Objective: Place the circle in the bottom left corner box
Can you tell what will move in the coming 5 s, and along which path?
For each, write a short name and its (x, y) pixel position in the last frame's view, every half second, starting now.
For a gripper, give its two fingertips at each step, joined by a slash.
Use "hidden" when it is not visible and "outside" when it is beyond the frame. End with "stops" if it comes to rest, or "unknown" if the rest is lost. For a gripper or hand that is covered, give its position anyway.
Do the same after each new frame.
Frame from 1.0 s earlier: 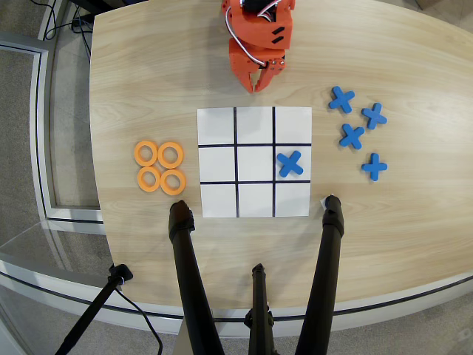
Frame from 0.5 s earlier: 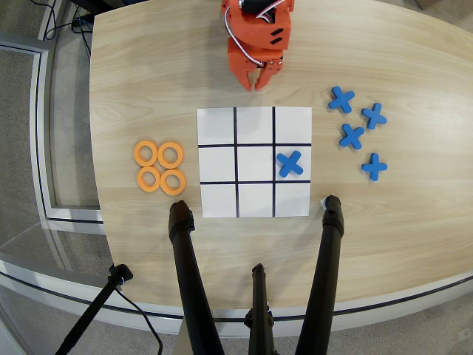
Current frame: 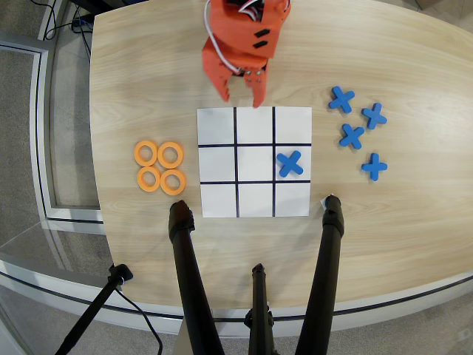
orange ring: (170, 155) (170, 155) (170, 155) (170, 155) (170, 155) (170, 155) (165, 139) (160, 120) (154, 101) (199, 107) (243, 113)
gripper: (229, 105)/(251, 110) (181, 143)/(205, 157) (172, 148)/(194, 161) (170, 148)/(192, 161) (169, 151)/(190, 163) (171, 151)/(192, 162) (174, 143)/(194, 154) (173, 122)/(193, 134) (169, 99)/(171, 100) (190, 118)/(193, 120) (296, 109)/(299, 109)

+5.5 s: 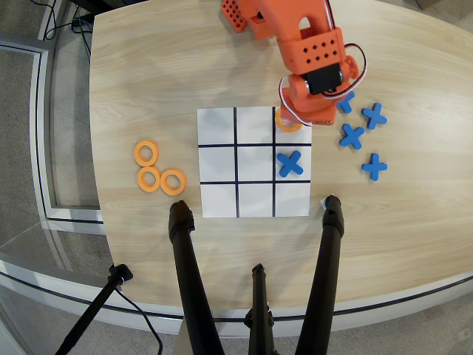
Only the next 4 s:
gripper: (298, 121)/(301, 121) (299, 124)/(302, 124) (301, 123)/(304, 123) (303, 137)/(331, 141) (276, 96)/(308, 96) (260, 85)/(260, 85) (226, 78)/(226, 78) (189, 11)/(189, 11) (189, 13)/(189, 13)

